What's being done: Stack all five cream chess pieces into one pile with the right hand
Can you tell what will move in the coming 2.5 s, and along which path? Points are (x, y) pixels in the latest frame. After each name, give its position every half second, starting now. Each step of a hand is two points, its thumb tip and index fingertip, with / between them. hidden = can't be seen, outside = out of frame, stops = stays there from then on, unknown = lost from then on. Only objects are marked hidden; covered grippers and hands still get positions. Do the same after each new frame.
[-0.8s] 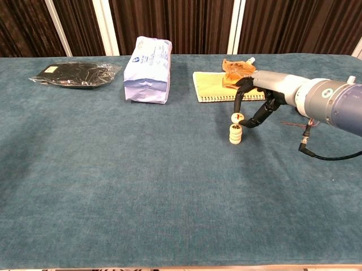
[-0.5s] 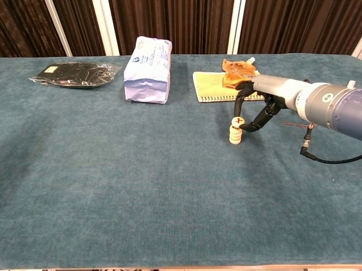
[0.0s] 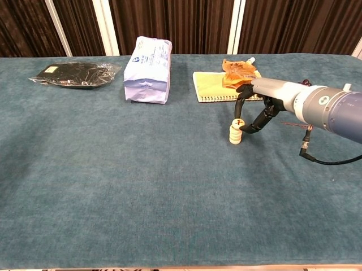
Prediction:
right robot hand: (241, 128)/(237, 119) (239, 129)/(236, 120) (239, 128)/(234, 118) (241, 114)/(233, 99) (307, 78)/(293, 32) outside

